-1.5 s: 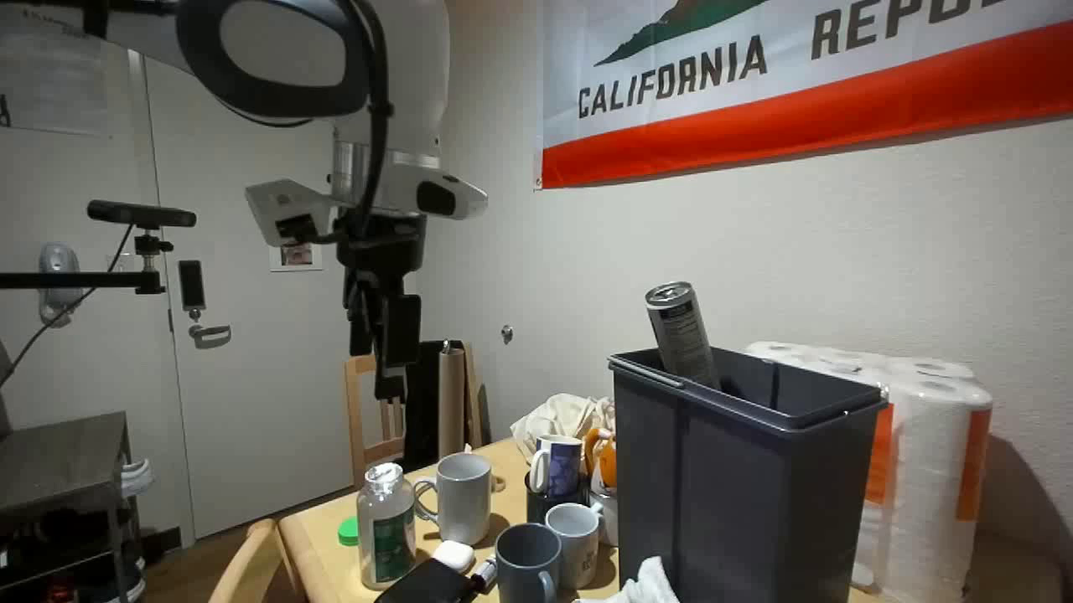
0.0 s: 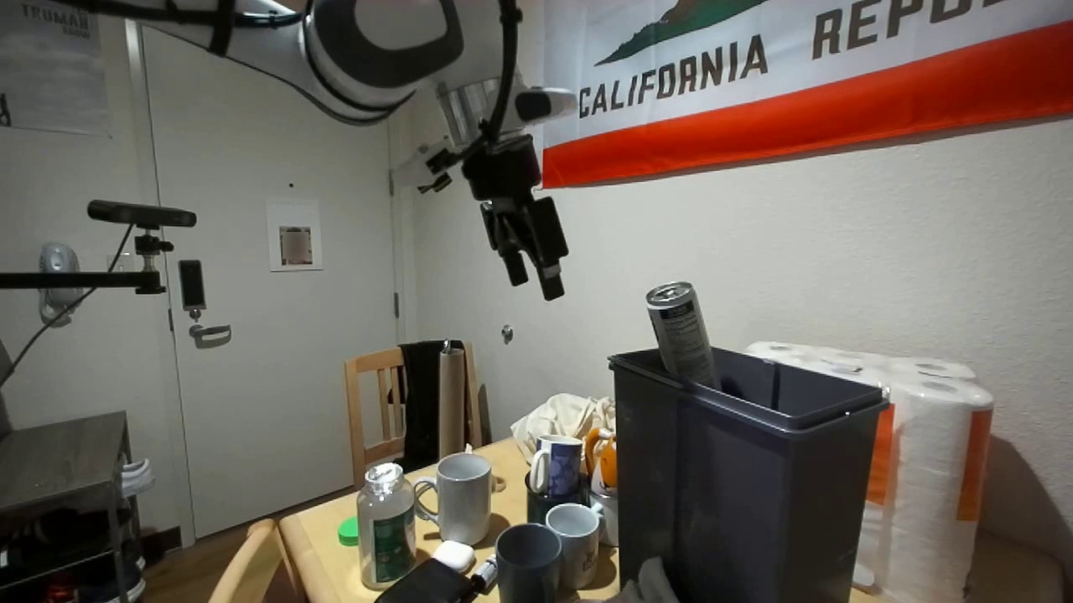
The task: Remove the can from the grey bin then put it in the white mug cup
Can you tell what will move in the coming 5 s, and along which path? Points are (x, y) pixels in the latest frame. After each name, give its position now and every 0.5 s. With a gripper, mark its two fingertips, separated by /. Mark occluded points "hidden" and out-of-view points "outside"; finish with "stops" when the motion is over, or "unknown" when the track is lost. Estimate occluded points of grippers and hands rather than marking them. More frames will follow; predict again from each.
tall silver can: (684, 348) (684, 348) (684, 348) (686, 348) (682, 329) (657, 261) (627, 214) (611, 293) (602, 387) (592, 418) (583, 450)
gripper: (556, 297)/(522, 284) (617, 270)/(583, 264) (676, 302)/(636, 291) (701, 316)/(671, 308) (703, 311)/(675, 303) (688, 233)/(664, 233) (640, 181)/(619, 185) (624, 265)/(605, 260) (618, 364)/(601, 352) (598, 429)/(584, 411) (593, 457)/(579, 436)

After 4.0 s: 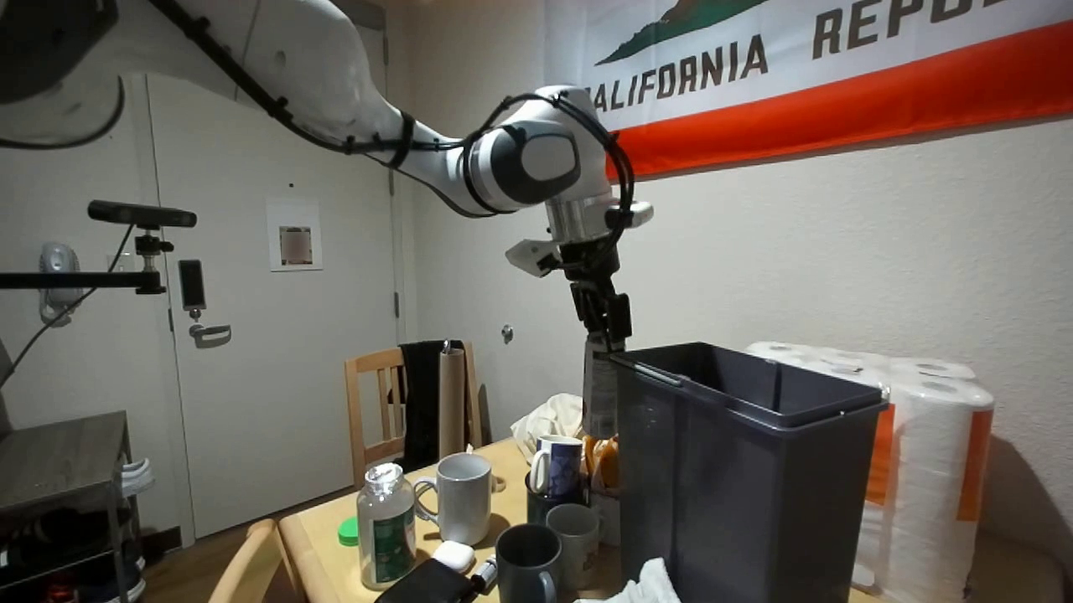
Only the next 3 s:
tall silver can: (602, 387) (592, 418) (583, 450) (577, 476) (577, 493) (575, 508) (573, 521)
gripper: (618, 364)/(601, 352) (598, 429)/(584, 411) (593, 457)/(579, 436) (590, 453)/(575, 434) (594, 464)/(577, 446) (592, 465)/(566, 439) (585, 404)/(557, 386)

